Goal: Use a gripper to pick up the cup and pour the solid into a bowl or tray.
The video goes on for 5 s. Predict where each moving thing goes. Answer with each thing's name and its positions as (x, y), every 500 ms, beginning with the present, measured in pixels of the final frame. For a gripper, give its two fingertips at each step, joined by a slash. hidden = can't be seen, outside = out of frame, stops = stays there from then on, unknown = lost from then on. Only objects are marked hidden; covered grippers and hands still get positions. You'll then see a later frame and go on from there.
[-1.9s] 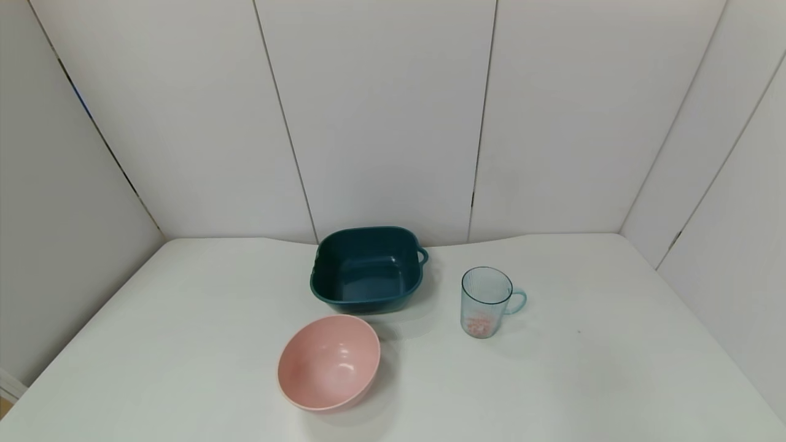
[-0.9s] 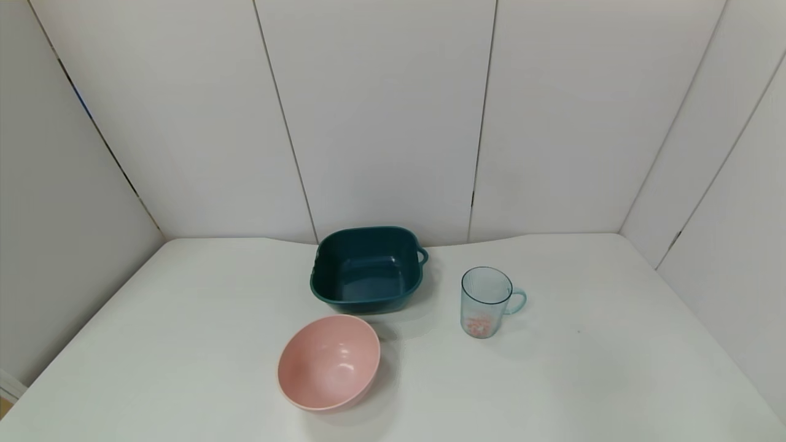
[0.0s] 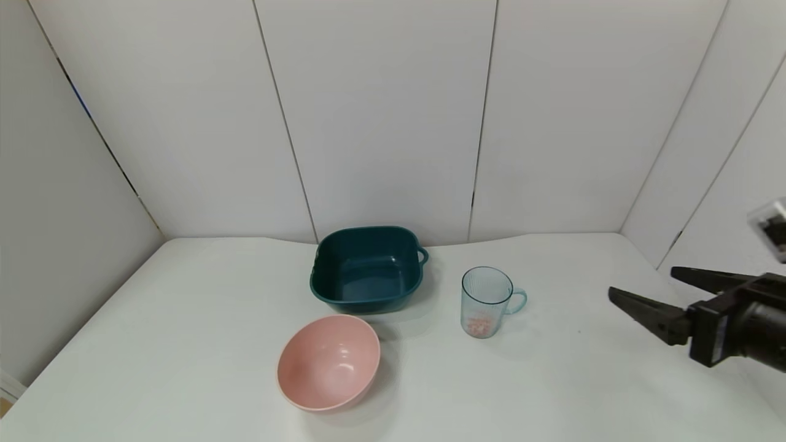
clear blue cup: (488, 302) (488, 302) (488, 302) (488, 302) (488, 302) (485, 300) (485, 300) (485, 300) (485, 300) (486, 300) (483, 286)
robot's right gripper: (610, 297)/(669, 275) (504, 326)/(558, 303) (475, 333)/(529, 320) (467, 324)/(520, 317) (460, 321)/(512, 315) (459, 310)/(510, 304) (460, 306)/(510, 299) (460, 306)/(509, 299) (459, 308)/(506, 301) (464, 307)/(502, 301) (462, 296)/(500, 287)

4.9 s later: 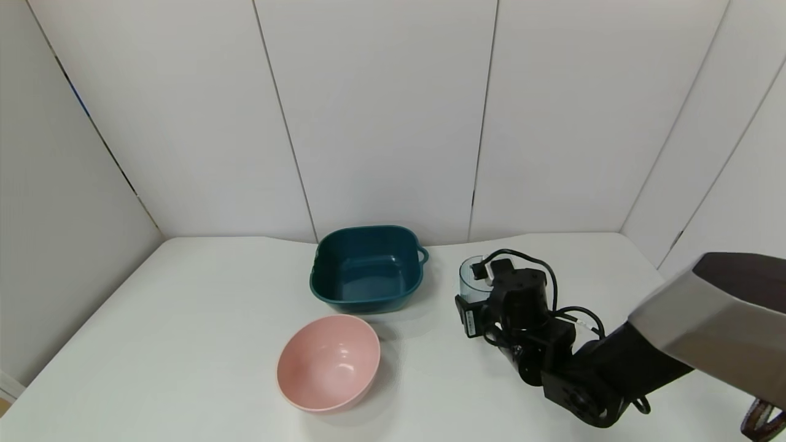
clear blue cup: (484, 291) (480, 254) (473, 222) (458, 229) (444, 236) (430, 244) (427, 245) (430, 243) (432, 241) stops
robot's right gripper: (463, 299)/(501, 290) (462, 264)/(500, 251) (457, 234)/(494, 216) (450, 233)/(485, 211) (442, 250)/(473, 223) (435, 267)/(458, 233) (435, 265)/(453, 230) (444, 262)/(456, 226) (444, 252)/(450, 217) (443, 251)/(445, 216) (440, 256)/(439, 221)

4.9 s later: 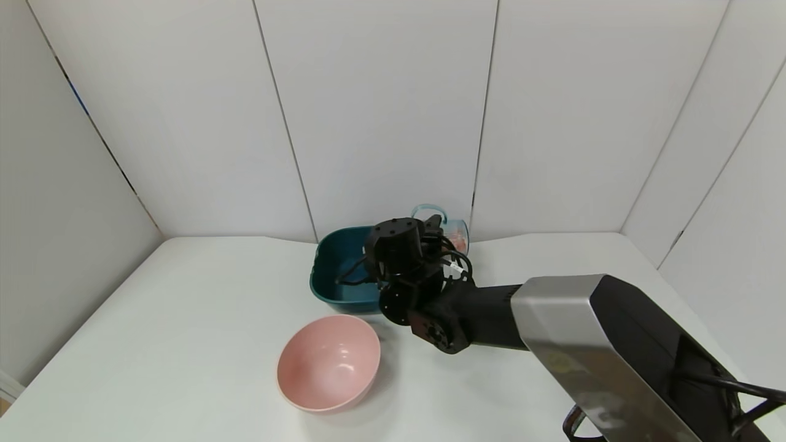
clear blue cup: (436, 238) (436, 240) (431, 243) (429, 236) (432, 225) (432, 224) (430, 228) (432, 226) (441, 216) (450, 206) (457, 197)
small pink and white pieces: (457, 243) (451, 247) (445, 250) (440, 244) (446, 230) (424, 249) (392, 281) (383, 290) stops
robot's right gripper: (440, 255)/(439, 220) (440, 259)/(435, 224) (438, 263)/(430, 227) (438, 255)/(426, 220) (445, 238)/(428, 204) (444, 242)/(425, 209) (443, 244)/(423, 211) (442, 243)/(422, 210) (448, 234)/(435, 198) (456, 225)/(449, 187) (461, 217)/(457, 177)

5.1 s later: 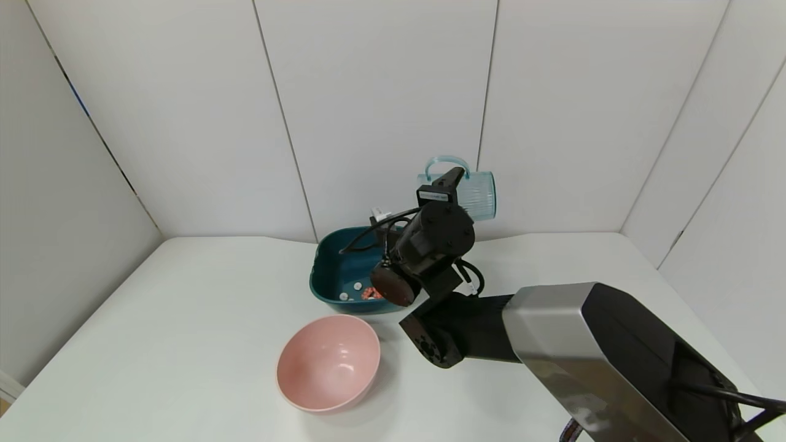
clear blue cup: (458, 195) (460, 191) (472, 215) (476, 225) (479, 228) (488, 239) (505, 260) (504, 263) (498, 277) (493, 287) (491, 290)
robot's right gripper: (462, 214)/(458, 175) (464, 212)/(462, 171) (477, 236)/(473, 194) (475, 245)/(479, 205) (469, 251)/(488, 214) (477, 247)/(511, 219) (489, 268)/(529, 257) (481, 266)/(522, 262) (476, 283)/(514, 282) (470, 295)/(507, 293) (467, 298)/(510, 295)

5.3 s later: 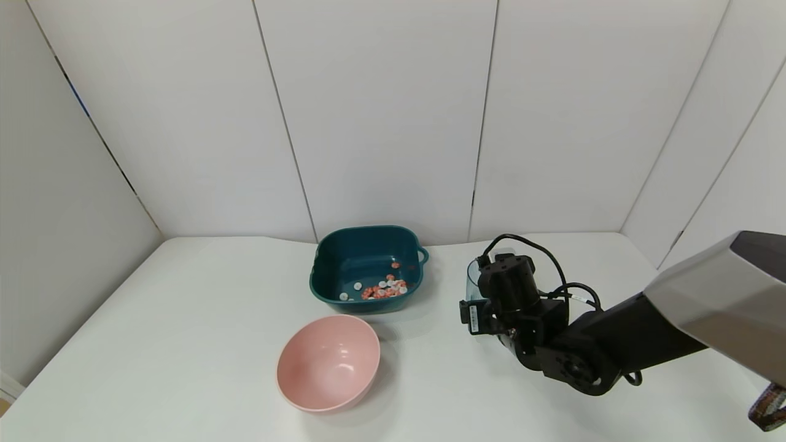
robot's right gripper: (467, 305)/(513, 300) (483, 323)/(535, 313) (518, 330)/(573, 310) (599, 343)/(661, 320) (671, 372)/(734, 347) (751, 388)/outside outside outside outside outside outside

